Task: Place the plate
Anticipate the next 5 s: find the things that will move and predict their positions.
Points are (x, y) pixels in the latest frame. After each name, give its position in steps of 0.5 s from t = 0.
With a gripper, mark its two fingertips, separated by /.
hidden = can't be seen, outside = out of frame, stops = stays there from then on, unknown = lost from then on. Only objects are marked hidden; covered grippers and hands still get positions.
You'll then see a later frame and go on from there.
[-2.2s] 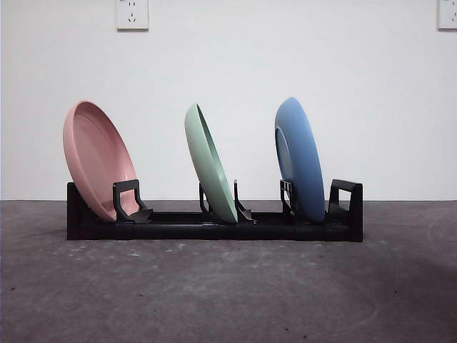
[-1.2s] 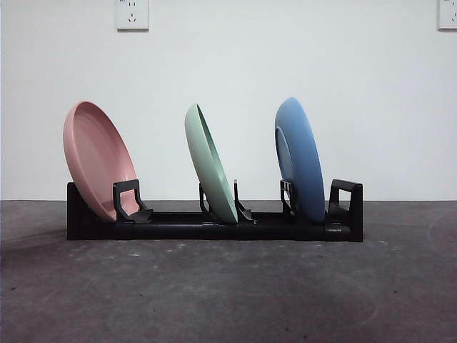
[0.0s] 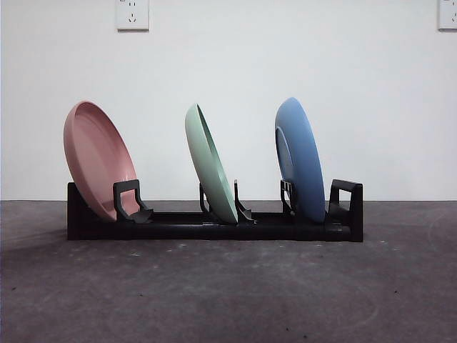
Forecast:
blue plate: (300, 159) (300, 159) (300, 159) (300, 159) (300, 159) (299, 159) (298, 149) (309, 93) (333, 42) (317, 51) (266, 151)
right gripper: outside outside (343, 0)/(375, 30) (308, 37)/(341, 74) (272, 80)/(304, 119) (277, 99)/(295, 114) (281, 94)/(289, 97) (289, 49)/(297, 51) outside outside (198, 119)/(209, 109)

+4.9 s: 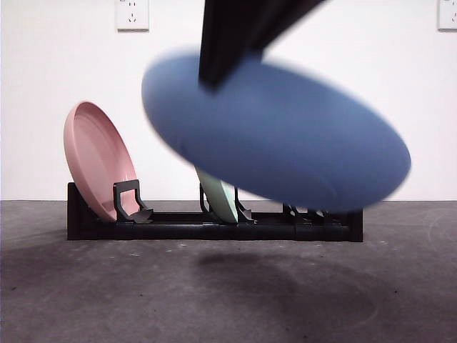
blue plate: (276, 131) (229, 226) (231, 259) (225, 289) stops
pink plate: (100, 161) (100, 161) (100, 161) (100, 161) (100, 161) (100, 161) (100, 161) (100, 161) (100, 161) (97, 161) (93, 152)
right gripper: (210, 89)/(221, 80) (152, 234)/(164, 219) (154, 273)/(167, 255) (137, 289)/(199, 237) (196, 98)/(254, 124) (311, 3)/(347, 56) outside outside outside outside outside
left gripper: outside outside outside outside outside outside (14, 86)/(90, 67) (52, 95)/(112, 118) (57, 106)/(89, 119) (63, 114)/(76, 120) (63, 101)/(72, 108)

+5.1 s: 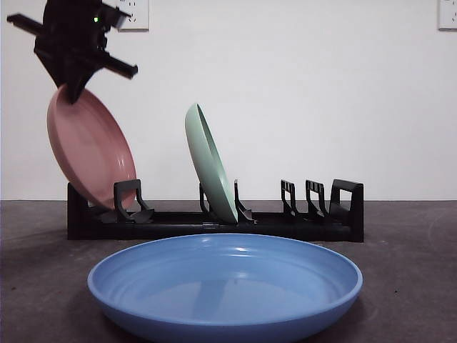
pink plate: (91, 148) (87, 84) (101, 29) (133, 1) (135, 54) (178, 172) (212, 231) (224, 263) (223, 274) stops
left gripper: (63, 96)/(72, 104) (55, 34)/(64, 42) (44, 0)/(54, 5) outside (75, 61)/(89, 57) (110, 151)/(123, 146) (139, 203)/(152, 200) (142, 216)/(180, 201) (117, 166)/(183, 129) outside outside

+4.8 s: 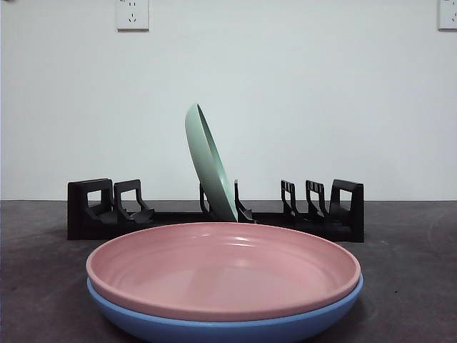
green plate: (211, 164) (211, 164) (211, 164) (211, 164) (211, 164) (211, 164) (209, 161) (218, 114) (272, 63) (264, 61) (237, 131)
right gripper: outside outside (234, 3)/(267, 46) (199, 67)/(231, 102) (180, 87)/(212, 119) (171, 95)/(200, 121) (183, 110)/(191, 112) (196, 61)/(205, 63) outside outside (171, 114)/(186, 101)

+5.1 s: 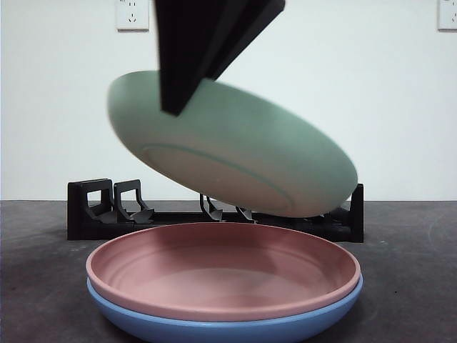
green plate: (233, 144) (222, 199) (236, 233) (223, 263) stops
right gripper: (171, 114)/(186, 101) (161, 211)/(171, 195) (164, 244)/(175, 226) (156, 211)/(207, 193) (259, 86)/(324, 95) (361, 0)/(411, 25) outside outside outside outside outside

